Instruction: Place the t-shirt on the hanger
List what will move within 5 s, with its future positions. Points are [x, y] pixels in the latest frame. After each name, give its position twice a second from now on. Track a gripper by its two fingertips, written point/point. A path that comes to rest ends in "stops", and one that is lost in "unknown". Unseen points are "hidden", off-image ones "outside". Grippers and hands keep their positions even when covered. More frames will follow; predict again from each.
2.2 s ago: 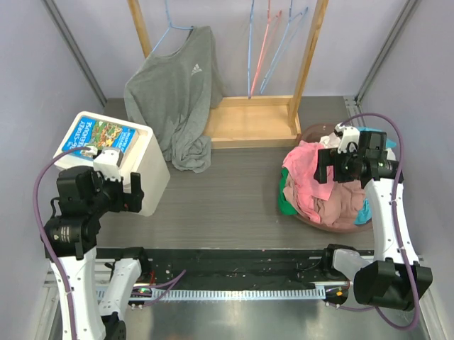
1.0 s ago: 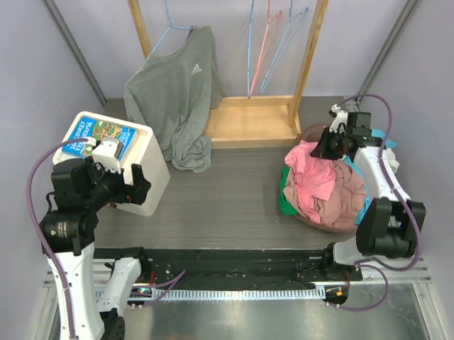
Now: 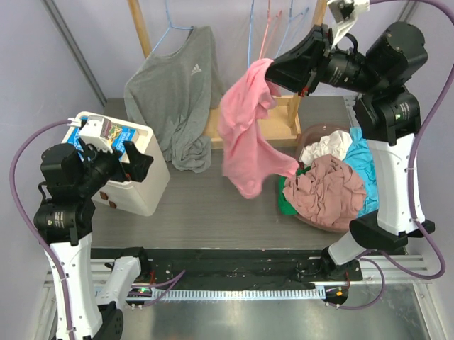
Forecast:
pink t-shirt: [250, 132] [245, 166] [240, 200] [238, 215] [238, 215] [224, 199] [216, 193] [219, 207] [220, 215] stops
robot's left gripper: [124, 152]/[152, 156] [139, 162]/[163, 177] [181, 187]/[191, 208] [214, 212]/[218, 232] [210, 213]/[210, 213] [181, 174]/[181, 174] [168, 151]/[168, 151] [184, 238]/[184, 238] [180, 225]/[181, 235] [182, 210]/[186, 229] [181, 224]/[182, 246]
robot's right gripper: [258, 68]/[258, 68] [269, 169]/[269, 169] [289, 209]/[289, 209] [291, 206]/[291, 206] [291, 205]/[291, 205] [277, 199]/[277, 199] [269, 172]/[269, 170] [272, 220]/[273, 202] [256, 207]/[259, 194] [233, 205]/[235, 192] [235, 199]/[235, 199]

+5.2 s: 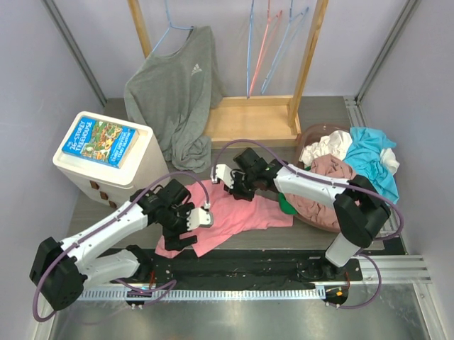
pink t-shirt: [220, 215] [220, 215] [212, 203] [207, 179] [205, 180] [209, 207] [219, 214] [219, 214] [219, 214] [219, 214] [215, 211]
robot's left gripper: [180, 227]/[181, 249] [180, 229]/[181, 232] [176, 185]/[176, 185] [212, 84]/[213, 84] [244, 109]/[244, 109] [241, 172]/[241, 172] [200, 150]/[206, 166] [184, 204]/[186, 227] [189, 205]/[190, 226] [190, 212]/[190, 217] [187, 198]/[187, 198]
robot's right gripper: [236, 198]/[236, 198] [240, 198]/[240, 198] [252, 177]/[252, 177] [213, 162]/[213, 162] [172, 169]/[172, 169] [185, 203]/[185, 203] [215, 197]/[220, 168] [248, 193]/[252, 174] [247, 196]/[249, 179] [245, 192]/[245, 190] [244, 178]/[244, 178]

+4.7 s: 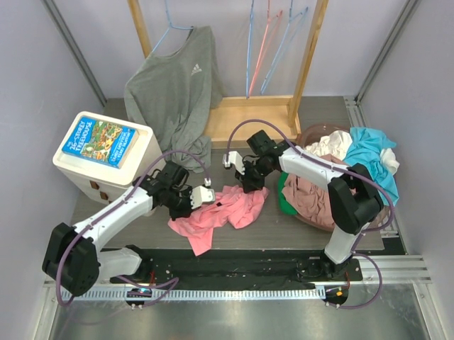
pink t-shirt: [219, 214] [214, 211] [218, 214] [219, 216] [219, 215] [218, 215] [216, 209] [221, 201] [230, 205] [226, 212] [222, 216]
robot's left gripper: [189, 216]/[189, 216] [185, 186]/[185, 186] [163, 220]/[163, 220] [162, 225]/[162, 225] [163, 219]/[163, 219] [164, 220]/[164, 220] [163, 217]/[163, 217] [160, 139]/[160, 139] [172, 178]/[172, 178] [181, 216]/[181, 216] [176, 185]/[186, 211]
robot's right gripper: [245, 192]/[245, 192] [243, 174]/[245, 164] [238, 194]/[240, 181] [227, 197]/[227, 196] [234, 191]/[234, 173] [226, 206]/[225, 195] [225, 195]/[225, 195] [247, 119]/[247, 119] [252, 168]/[252, 167] [259, 207]/[260, 202] [247, 137]/[263, 118]

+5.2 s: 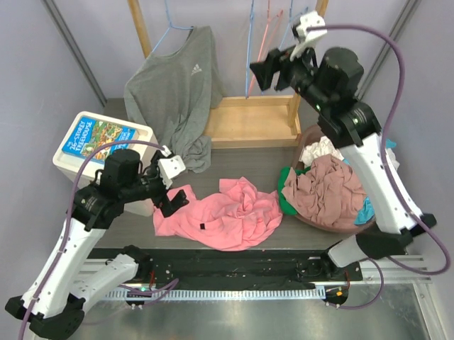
blue wire hanger: [250, 47] [251, 46] [251, 43] [247, 58] [253, 143] [254, 202] [244, 209] [234, 207] [233, 207] [245, 208] [256, 210]
robot's left gripper: [176, 175]/[189, 201] [172, 176]/[187, 201] [171, 175]/[187, 201] [171, 173]/[188, 198] [177, 163]/[194, 190] [197, 180]/[204, 208] [212, 204]/[212, 205] [209, 207]/[209, 207] [208, 208]/[208, 208] [195, 195]/[202, 209] [186, 207]/[189, 225]
robot's right gripper: [251, 65]/[272, 55] [237, 53]/[252, 51] [243, 39]/[243, 39] [243, 61]/[243, 61] [262, 168]/[262, 168] [263, 211]/[263, 211] [256, 216]/[256, 216] [243, 195]/[248, 171] [241, 198]/[241, 185] [256, 200]/[256, 200] [263, 201]/[263, 201]

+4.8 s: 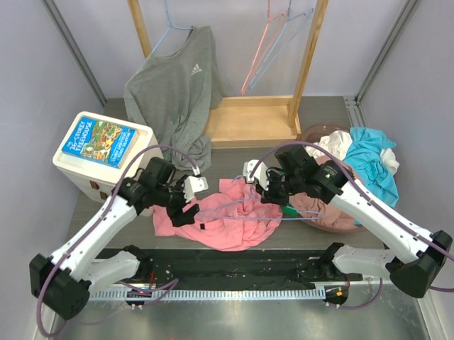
blue wire hanger: [255, 208] [258, 211] [257, 210] [253, 212] [251, 212] [248, 213] [241, 213] [233, 212] [226, 213] [222, 212] [219, 211]
robot's left gripper: [189, 202]/[194, 221] [183, 209]/[184, 223] [184, 207]/[185, 220] [186, 214]/[186, 214] [184, 211]/[184, 220] [183, 215]/[183, 216] [182, 216]/[182, 217] [186, 210]/[186, 211] [194, 206]/[194, 208] [199, 202]/[199, 205] [175, 193]/[178, 209]
robot's right gripper: [262, 200]/[262, 200] [263, 200]/[263, 200] [261, 198]/[261, 198] [258, 203]/[258, 203] [256, 203]/[256, 203] [253, 204]/[253, 204] [247, 201]/[247, 201] [239, 200]/[239, 200] [232, 202]/[232, 202] [219, 201]/[219, 201] [221, 205]/[221, 205]

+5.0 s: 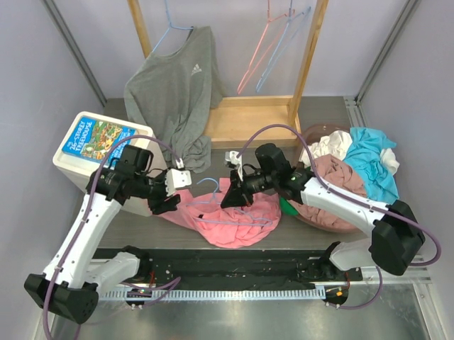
pink t-shirt: [223, 213] [223, 213] [219, 214] [219, 216] [219, 219] [218, 219] [215, 214] [214, 212] [213, 205] [214, 197] [210, 201]
blue wire hanger: [219, 211] [219, 211] [212, 210] [209, 209] [209, 220] [208, 220] [199, 203] [200, 198] [205, 192] [207, 184] [201, 184]
robot's left gripper: [175, 193]/[178, 209] [182, 207]/[182, 211] [198, 202]/[198, 204] [195, 207]/[195, 207] [194, 216]/[194, 216] [193, 215]/[193, 215] [185, 204]/[185, 205] [181, 205]/[181, 205] [187, 184]/[187, 185] [195, 180]/[195, 181] [188, 185]/[188, 185]
robot's right gripper: [221, 205]/[221, 205] [222, 204]/[222, 204] [214, 200]/[214, 200] [220, 191]/[224, 180] [220, 213]/[225, 205] [223, 220]/[225, 217] [247, 199]/[247, 199] [260, 197]/[260, 197] [252, 182]/[252, 182] [222, 167]/[222, 167] [240, 179]/[244, 152]

